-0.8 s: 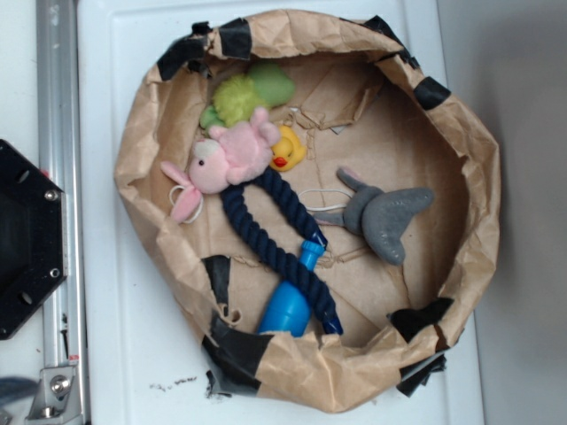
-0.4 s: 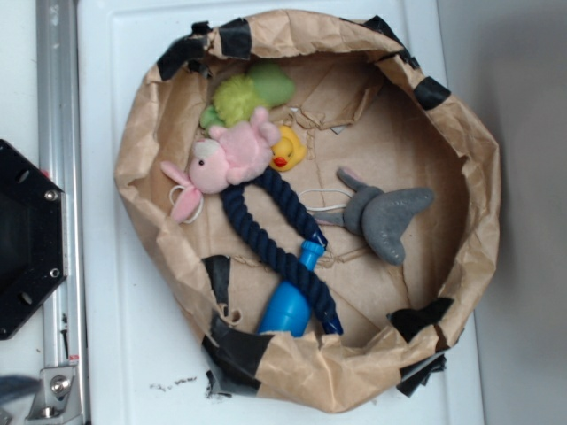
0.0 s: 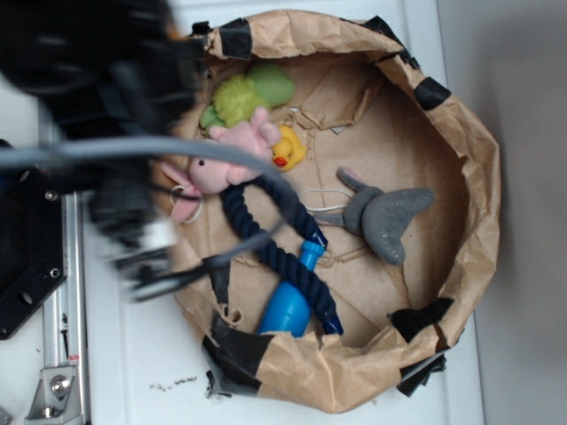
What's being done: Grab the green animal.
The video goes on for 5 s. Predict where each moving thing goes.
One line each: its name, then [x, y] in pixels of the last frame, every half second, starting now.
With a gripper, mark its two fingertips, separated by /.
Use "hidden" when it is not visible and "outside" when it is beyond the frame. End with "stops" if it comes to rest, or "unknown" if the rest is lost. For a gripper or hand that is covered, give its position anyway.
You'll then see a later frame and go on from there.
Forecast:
green plush animal: [249, 94] [249, 94] [249, 94] hidden [249, 94] [249, 94] hidden hidden [262, 108] hidden hidden
brown paper bag with black tape: [308, 211] [308, 211] [308, 211] [311, 211] [315, 211] [317, 211] [324, 212] [326, 212] [321, 212] [315, 211] [312, 209]
robot's right gripper: [112, 123]/[143, 237] [227, 109]/[299, 186] [217, 97]/[297, 155] [245, 71]/[319, 122] [233, 46]/[306, 97] [198, 35]/[271, 89] [213, 58]/[276, 108] [228, 71]/[271, 104] [235, 79]/[262, 100] [243, 91]/[260, 105] [262, 85]/[300, 117]

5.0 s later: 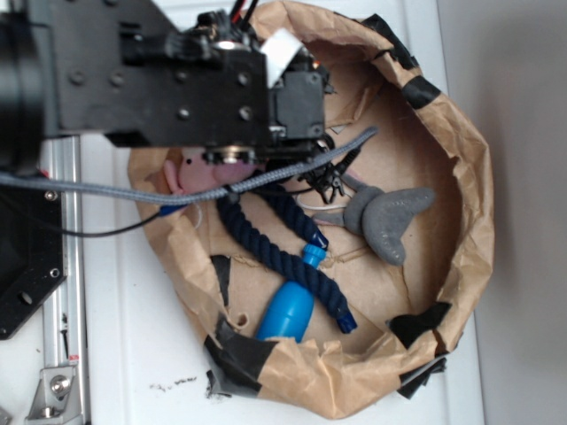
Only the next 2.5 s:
pink plush bunny: [222, 163] [235, 158] hidden hidden [230, 163] [242, 227]
yellow rubber duck: hidden [283, 151] hidden [287, 146] [275, 163] hidden
navy blue rope: [282, 243] [291, 240] hidden hidden [291, 248] [292, 249]
brown paper bag with black tape: [312, 209] [325, 210] [329, 211] [332, 211] [327, 212] [318, 211]
robot's right gripper: [262, 85]/[300, 117] [223, 50]/[287, 101] [199, 17]/[264, 66] [208, 12]/[270, 57] [223, 47]/[266, 81] [279, 134]/[318, 179]

